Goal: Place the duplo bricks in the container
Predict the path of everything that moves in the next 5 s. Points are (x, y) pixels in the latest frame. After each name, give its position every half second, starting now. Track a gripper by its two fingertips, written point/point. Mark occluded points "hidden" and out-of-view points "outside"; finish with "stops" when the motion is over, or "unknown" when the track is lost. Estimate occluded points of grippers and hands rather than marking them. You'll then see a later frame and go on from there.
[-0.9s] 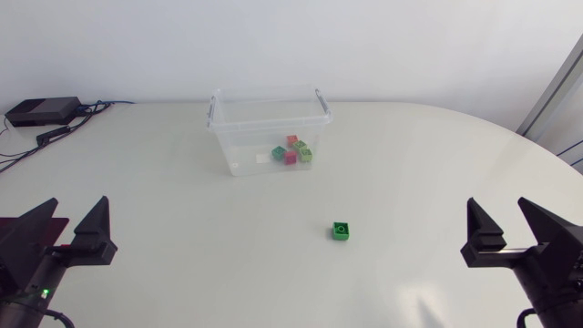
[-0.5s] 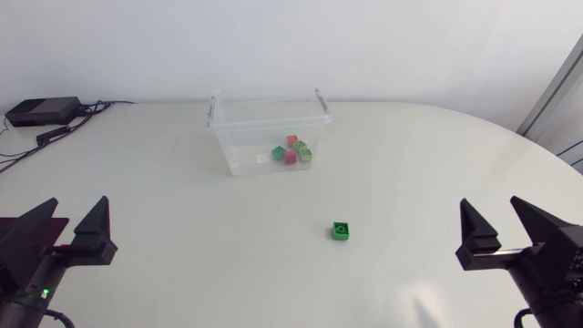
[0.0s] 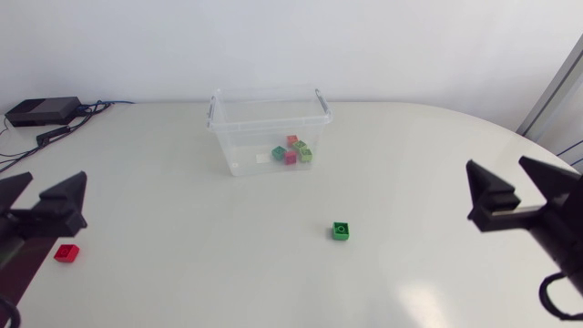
red duplo brick: (67, 253) (67, 253) (67, 253) (67, 253) (70, 248) (78, 234) (86, 220) (105, 196) (147, 151) (204, 102) (235, 91)
green duplo brick: (341, 231) (341, 231) (341, 231) (341, 231) (340, 230) (340, 230) (339, 230) (338, 200) (330, 151) (316, 115) (308, 99)
robot's left gripper: (36, 179)/(94, 180) (41, 182)/(93, 183) (40, 235)/(83, 234) (47, 258)/(84, 259) (60, 258)/(95, 260) (91, 253)/(106, 251) (89, 230)/(100, 229) (101, 214)/(112, 213) (144, 159)/(155, 158) (209, 96)/(220, 96) (234, 94)/(244, 94)
robot's right gripper: (459, 167)/(514, 163) (397, 155)/(444, 156) (368, 205)/(411, 200) (343, 229)/(383, 222) (328, 231)/(365, 224) (326, 234)/(361, 227) (329, 234)/(348, 229) (335, 208)/(348, 205) (320, 150)/(334, 147) (308, 108)/(322, 105) (300, 98)/(313, 96)

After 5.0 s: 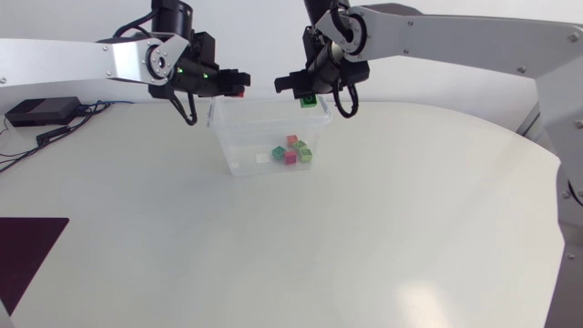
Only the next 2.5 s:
red duplo brick: (235, 91) (257, 149) stops
green duplo brick: (308, 99) (312, 87) (302, 140) stops
robot's left gripper: (234, 94)/(244, 94) (218, 92)/(250, 92) (178, 68)/(220, 65) (122, 118)/(169, 118) (93, 161)/(145, 166) (66, 189)/(120, 192)
robot's right gripper: (300, 98)/(313, 96) (304, 86)/(316, 85) (290, 108)/(314, 103) (312, 80)/(352, 73) (384, 129)/(431, 121) (461, 149)/(518, 148)

